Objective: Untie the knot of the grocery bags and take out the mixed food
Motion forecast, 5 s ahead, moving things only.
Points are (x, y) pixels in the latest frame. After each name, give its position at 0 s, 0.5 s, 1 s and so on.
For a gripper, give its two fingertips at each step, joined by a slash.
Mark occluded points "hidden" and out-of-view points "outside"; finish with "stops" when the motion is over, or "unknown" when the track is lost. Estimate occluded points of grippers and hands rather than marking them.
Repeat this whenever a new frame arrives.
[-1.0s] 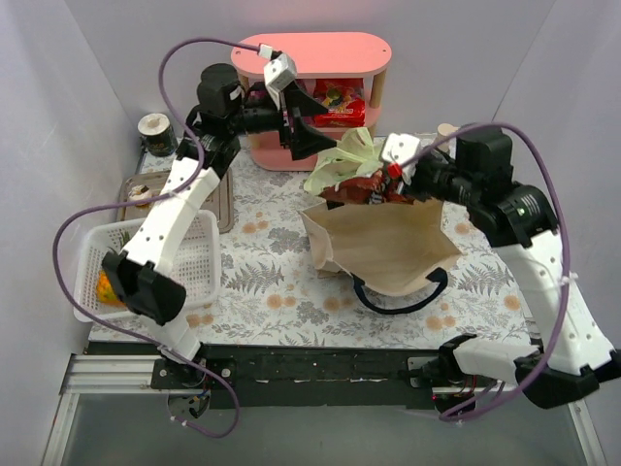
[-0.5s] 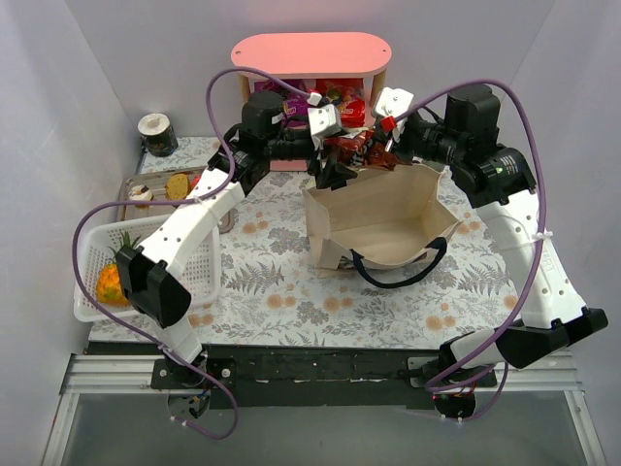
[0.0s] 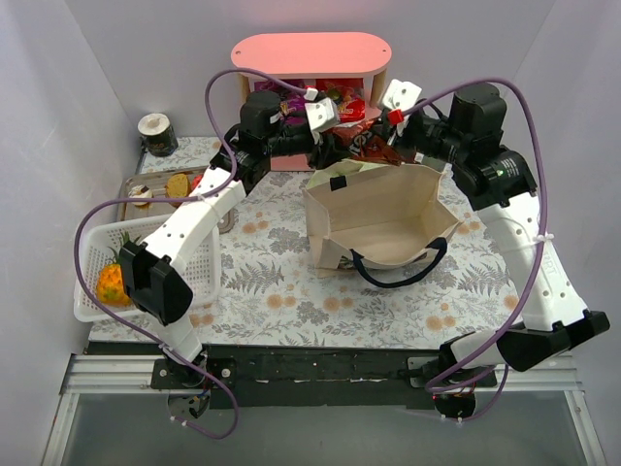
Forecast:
red Doritos chip bag: (366, 143) (352, 94) (342, 96) (339, 102) (338, 107) (339, 112) (343, 116) (343, 104) (310, 43) (313, 52) (294, 25)
robot's left gripper: (350, 136)/(354, 151) (330, 92)/(335, 101) (328, 105)/(331, 114) (327, 110)/(330, 119) (323, 116)/(326, 127) (323, 115)/(326, 125) (323, 117)/(326, 127) (325, 125)/(329, 136) (294, 62)/(299, 67) (295, 67)/(300, 71) (279, 42)/(286, 47)
robot's right gripper: (366, 126)/(368, 122) (402, 74)/(436, 45) (390, 111)/(410, 87) (389, 110)/(390, 109) (388, 127)/(395, 114) (381, 132)/(387, 120) (382, 124)/(382, 124) (415, 118)/(421, 107) (420, 118)/(440, 96) (419, 127)/(442, 107) (413, 127)/(436, 106)

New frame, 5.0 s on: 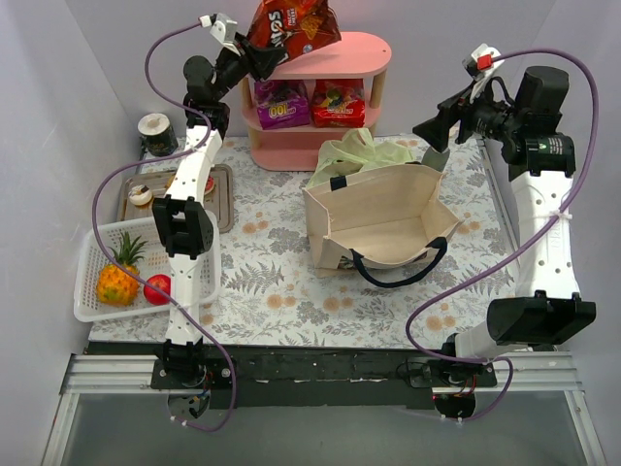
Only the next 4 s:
red Doritos chip bag: (294, 25) (296, 31) (299, 32) (295, 35) (290, 41) (290, 41) (291, 40) (295, 37) (300, 37)
robot's left gripper: (279, 42)/(286, 47) (276, 42)/(289, 53) (258, 17)/(289, 36) outside/(267, 15) (217, 7)/(255, 21) (233, 15)/(263, 38) (242, 31)/(268, 45) (254, 42)/(276, 53) (255, 38)/(283, 54)
robot's right gripper: (413, 127)/(436, 106) (408, 132)/(433, 108) (400, 132)/(424, 107) (393, 144)/(415, 120) (390, 148)/(412, 124) (388, 162)/(410, 138) stops

